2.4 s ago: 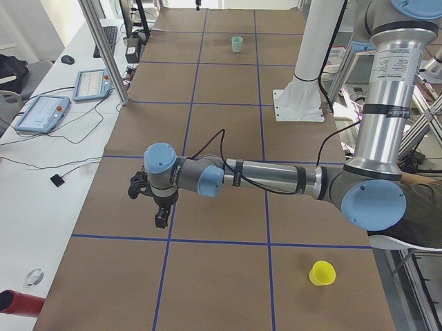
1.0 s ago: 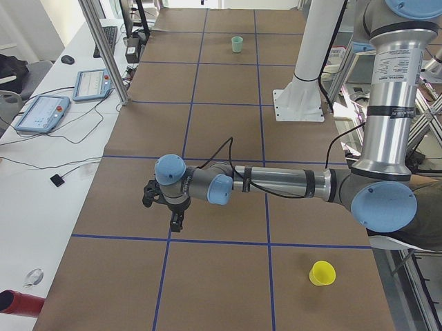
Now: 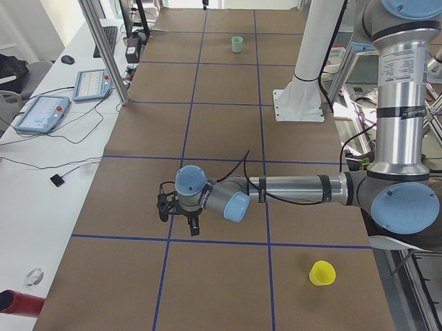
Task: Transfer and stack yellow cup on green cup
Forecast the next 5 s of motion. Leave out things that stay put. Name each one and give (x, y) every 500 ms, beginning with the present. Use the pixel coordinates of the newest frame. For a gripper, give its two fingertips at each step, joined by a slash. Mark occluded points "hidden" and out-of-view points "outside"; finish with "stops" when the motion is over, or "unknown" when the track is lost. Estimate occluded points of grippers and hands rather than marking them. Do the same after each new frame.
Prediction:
robot's left gripper: (194, 229)/(190, 207) (211, 217)/(198, 202) (236, 226)/(216, 218) (261, 223)/(240, 225) (283, 235)/(262, 244) (300, 246)/(282, 258) (314, 252)/(297, 266) (320, 259)/(303, 275) (322, 261)/(305, 277) (325, 268)/(309, 284) (327, 268)/(312, 285)
robot's right gripper: (205, 13)/(207, 9) (206, 16)/(207, 12) (207, 19)/(207, 15) (207, 23)/(208, 19) (208, 25)/(208, 21) stops

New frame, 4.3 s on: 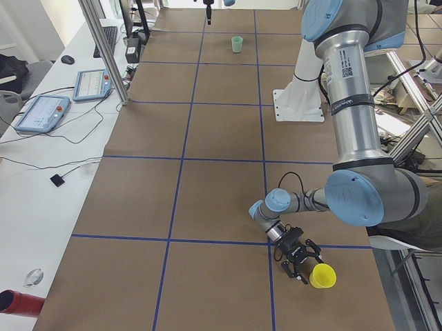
yellow cup: (323, 276) (323, 276) (323, 276) (325, 278) (327, 283) (327, 295) (312, 297) (285, 290) (247, 269) (202, 241) (179, 200)
robot's left gripper: (324, 267)/(308, 283) (326, 268)/(311, 285) (329, 270)/(315, 288) (331, 275)/(319, 290) (337, 283)/(326, 297) (342, 300)/(328, 313) (330, 304)/(313, 315) (304, 295)/(286, 303) (252, 285)/(232, 286) (202, 260)/(185, 253) (175, 219)/(168, 207)
robot's right gripper: (209, 28)/(209, 24) (209, 28)/(209, 24) (209, 28)/(209, 24) (209, 28)/(209, 24) (209, 28)/(209, 24) (209, 28)/(209, 24) (208, 28)/(209, 24) (207, 28)/(208, 25) (207, 29)/(208, 26) (204, 31)/(206, 28) (199, 31)/(201, 28)

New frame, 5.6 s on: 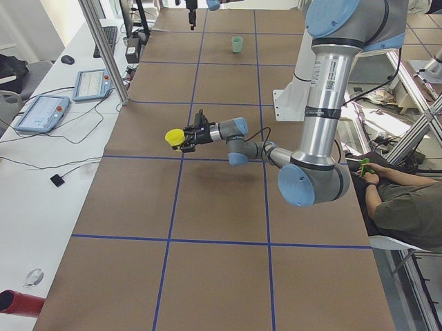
yellow cup: (175, 137) (188, 113) (199, 95) (209, 87) (213, 84) (215, 81) (217, 79) stops
robot's left gripper: (172, 150)/(174, 140) (185, 114)/(190, 106) (197, 100)/(205, 94) (207, 92)/(217, 88) (211, 90)/(221, 86) (213, 87)/(222, 82) (213, 85)/(223, 80) stops
robot's right gripper: (193, 33)/(194, 30) (189, 37)/(190, 34) (193, 47)/(193, 44) (201, 56)/(201, 54) (207, 67)/(205, 64) (209, 72)/(207, 68) (213, 75)/(210, 72) (216, 76)/(213, 74) (218, 78)/(216, 76) stops

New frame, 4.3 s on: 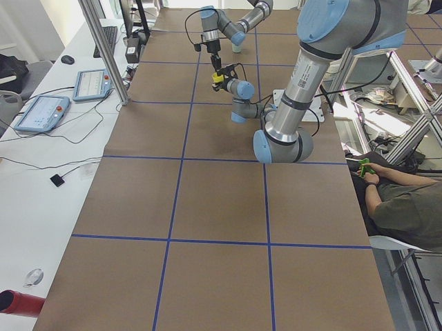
yellow cup: (218, 78) (219, 77) (219, 75) (219, 69) (215, 50) (213, 32) (220, 32) (227, 32) (234, 32) (236, 33) (236, 37)
robot's right gripper: (219, 78)/(217, 77) (219, 78)/(218, 77) (220, 77)/(220, 77) (220, 72)/(220, 72) (212, 56)/(212, 56) (214, 31)/(214, 31) (228, 26)/(228, 25) (231, 30)/(232, 30) (234, 31)/(234, 31) (237, 31)/(237, 31) (238, 32)/(238, 32)

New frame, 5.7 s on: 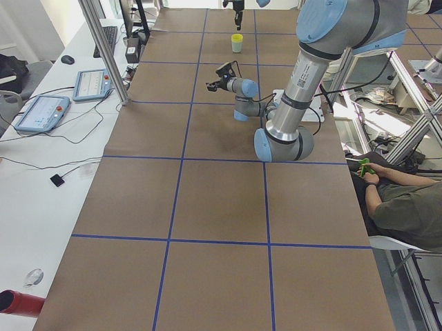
robot's left gripper: (207, 84)/(218, 76) (190, 93)/(201, 86) (165, 114)/(173, 107) (143, 141)/(149, 132) (139, 167)/(148, 152) (137, 203)/(146, 182) (137, 228)/(148, 205) (145, 235)/(154, 212) (155, 240)/(164, 216) (155, 238)/(164, 214) (163, 235)/(171, 211)
robot's right gripper: (238, 33)/(238, 32) (233, 35)/(235, 31) (215, 37)/(218, 32) (200, 36)/(204, 31) (192, 30)/(196, 25) (193, 20)/(196, 15) (196, 15)/(199, 10) (197, 14)/(200, 9) (199, 14)/(202, 9) stops

